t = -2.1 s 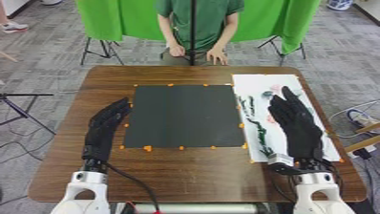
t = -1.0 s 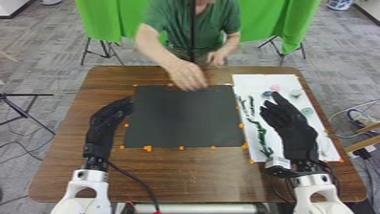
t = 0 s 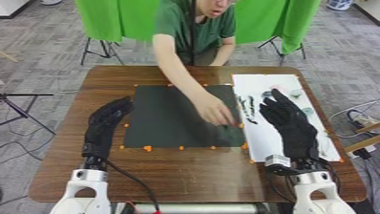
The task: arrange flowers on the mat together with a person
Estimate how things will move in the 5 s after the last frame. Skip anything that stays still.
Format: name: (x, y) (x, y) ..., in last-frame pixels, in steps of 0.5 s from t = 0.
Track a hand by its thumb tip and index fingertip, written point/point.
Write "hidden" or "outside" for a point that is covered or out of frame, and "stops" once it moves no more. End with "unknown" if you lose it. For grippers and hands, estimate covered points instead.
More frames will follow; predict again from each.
green leafy sprig: (229, 132) (153, 130) stops
left robot hand: (132, 107)/(129, 97) (128, 105)/(125, 95) (125, 103)/(121, 92) (124, 105)/(120, 95) (124, 107)/(120, 96) stops
right robot hand: (260, 109)/(265, 99) (260, 109)/(265, 99) (261, 109)/(265, 99) (262, 109)/(265, 99) (262, 109)/(265, 99) (280, 110)/(276, 97) (300, 112)/(294, 98) (307, 120)/(317, 111) (307, 130)/(317, 121) (307, 141)/(316, 131) (311, 141)/(315, 131)
human hand on the left: (224, 120)/(235, 124) (157, 114)/(157, 121) (156, 117)/(146, 126) (157, 119)/(144, 126) (156, 124)/(146, 124) (167, 85)/(160, 87) (177, 46)/(175, 51) stops

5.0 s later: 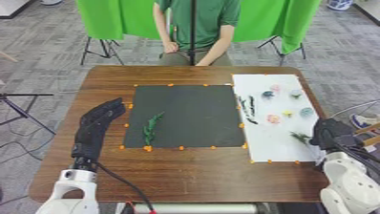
olive branching sprig with buds: (308, 143) (289, 122) (226, 106) (190, 115) (180, 126) (175, 131) (176, 131) (176, 130) (171, 132) stops
left robot hand: (125, 109)/(121, 99) (124, 110)/(121, 99) (123, 111)/(121, 101) (124, 112)/(122, 102) (126, 112)/(125, 102) (128, 112)/(126, 102) (126, 112)/(124, 102) (126, 113)/(125, 103) (127, 113)/(126, 104) (120, 112)/(117, 102) (107, 109)/(102, 99)
right robot hand: (311, 141)/(315, 131) (293, 121)/(299, 114) (230, 102)/(236, 96) (193, 111)/(199, 104) (181, 122)/(188, 115) (175, 121)/(186, 111) (183, 117)/(195, 109) (185, 127)/(194, 121) (179, 133)/(188, 127) (200, 129)/(207, 121) (237, 118)/(244, 109)
human hand on the left: (178, 47)/(176, 52) (178, 47)/(176, 52) (178, 47)/(176, 52) (178, 47)/(176, 52) (178, 47)/(176, 52) (178, 47)/(176, 52) (178, 47)/(176, 52) (178, 47)/(176, 52) (178, 47)/(176, 52) (169, 46)/(166, 52) (155, 45)/(151, 51)

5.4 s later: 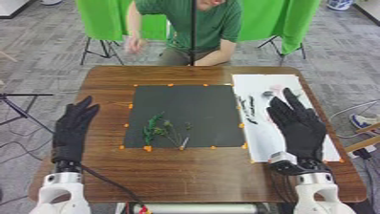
dark forked sprig: (248, 109) (248, 109) (249, 107) (229, 118) (208, 129) stops
peach flower: (273, 119) hidden hidden hidden hidden hidden (273, 119) (273, 119) (275, 120) (275, 118) (244, 95)
left robot hand: (97, 107)/(90, 97) (112, 109)/(107, 99) (131, 111)/(127, 102) (132, 110)/(130, 100) (134, 109)/(132, 99) (134, 110)/(132, 100) (134, 110)/(132, 100) (134, 110)/(131, 100) (133, 110)/(130, 100) (125, 112)/(122, 101) (102, 119)/(99, 109)
right robot hand: (268, 109)/(274, 99) (265, 111)/(270, 100) (259, 113)/(264, 103) (258, 113)/(262, 104) (257, 114)/(261, 105) (254, 115)/(259, 106) (284, 108)/(279, 95) (272, 118)/(274, 105) (269, 124)/(273, 113) (271, 121)/(274, 113) (240, 96)/(242, 89)
human hand on the left: (143, 43)/(138, 51) (233, 98)/(234, 105) (247, 106)/(248, 112) (225, 108)/(225, 115) (204, 111)/(201, 118) (175, 47)/(173, 52) (179, 49)/(179, 54) stops

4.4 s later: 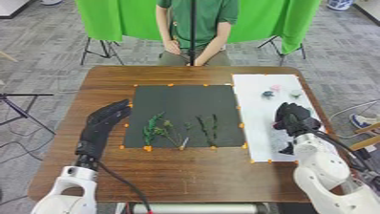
peach flower: (278, 123) (264, 96) (167, 90) (131, 114) (134, 120) (140, 126) stops
yellow flower: hidden hidden (288, 114) (288, 114) (288, 114) (288, 114) hidden hidden (288, 114) (288, 114) (272, 106)
left robot hand: (131, 110)/(128, 100) (102, 118)/(99, 108) (104, 125)/(99, 115) (107, 122)/(103, 111) (110, 118)/(107, 108) (110, 118)/(107, 108) (110, 120)/(107, 109) (113, 118)/(110, 108) (131, 114)/(129, 104) (139, 112)/(137, 102) (137, 111)/(134, 101)
right robot hand: (274, 127)/(277, 119) (259, 97)/(262, 90) (166, 92)/(163, 83) (130, 116)/(123, 107) (134, 121)/(126, 113) (140, 125)/(128, 109) (172, 60)/(163, 45) (218, 48)/(215, 34) (241, 102)/(244, 89) (242, 118)/(246, 105) (245, 115)/(249, 104)
human hand on the left: (179, 49)/(179, 54) (178, 49)/(178, 54) (179, 49)/(179, 54) (180, 49)/(179, 54) (180, 49)/(179, 54) (180, 49)/(179, 54) (180, 49)/(179, 54) (181, 48)/(180, 54) (165, 46)/(163, 53) (209, 76)/(207, 83) (242, 93)/(241, 99)

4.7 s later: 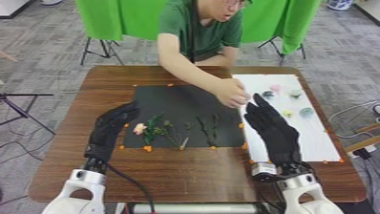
yellow flower: (288, 114) (262, 102) (235, 90) (203, 95) (170, 105) (156, 109) stops
pale teal round flower: (307, 112) (307, 112) (307, 112) (307, 112) (307, 112) (307, 112) (307, 112) (307, 112) (308, 112) (309, 112) (305, 96)
left robot hand: (138, 111)/(136, 102) (136, 111)/(133, 101) (134, 110)/(131, 99) (132, 109)/(128, 98) (131, 108)/(126, 97) (130, 107)/(125, 97) (128, 107)/(123, 96) (128, 107)/(122, 97) (128, 108)/(123, 97) (128, 108)/(123, 98) (114, 106)/(109, 95)
right robot hand: (245, 116)/(248, 104) (246, 115)/(249, 103) (247, 113)/(250, 102) (246, 113)/(249, 102) (246, 112)/(248, 103) (248, 111)/(249, 101) (281, 93)/(287, 75) (293, 104)/(299, 93) (300, 112)/(303, 103) (308, 117)/(306, 109) (304, 99)/(303, 91)
human hand on the left: (246, 97)/(245, 103) (239, 90)/(238, 96) (231, 84)/(231, 89) (209, 70)/(208, 76) (183, 55)/(181, 61) (178, 49)/(177, 54) stops
human hand on the right: outside outside outside outside outside (194, 61)/(195, 66) (208, 49)/(207, 55) (212, 46)/(210, 53) stops

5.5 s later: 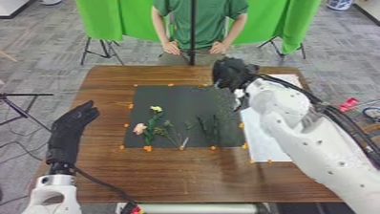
pale teal round flower: (218, 84) (168, 107) hidden hidden (164, 127) stops
blue-grey flower: hidden (268, 95) (268, 95) (268, 95) (268, 95) (268, 95) hidden (268, 95) (268, 95) (260, 94) (253, 93)
left robot hand: (98, 112)/(92, 102) (104, 114)/(98, 103) (107, 114)/(102, 103) (108, 114)/(103, 103) (109, 114)/(103, 103) (109, 114)/(103, 103) (110, 114)/(106, 103) (129, 111)/(126, 101) (132, 110)/(130, 100) (134, 109)/(133, 99) (137, 108)/(135, 98)
right robot hand: (218, 87)/(214, 79) (168, 112)/(161, 103) (161, 124)/(150, 113) (162, 126)/(152, 115) (165, 128)/(154, 116) (167, 126)/(157, 113) (188, 62)/(185, 51) (259, 68)/(259, 58) (245, 114)/(248, 105) stops
human hand on the left: (179, 48)/(179, 54) (179, 48)/(179, 54) (179, 48)/(179, 54) (179, 48)/(179, 54) (179, 48)/(179, 54) (179, 48)/(179, 54) (179, 48)/(179, 54) (179, 48)/(179, 54) (171, 50)/(169, 58) (201, 66)/(202, 69) (231, 81)/(234, 80)

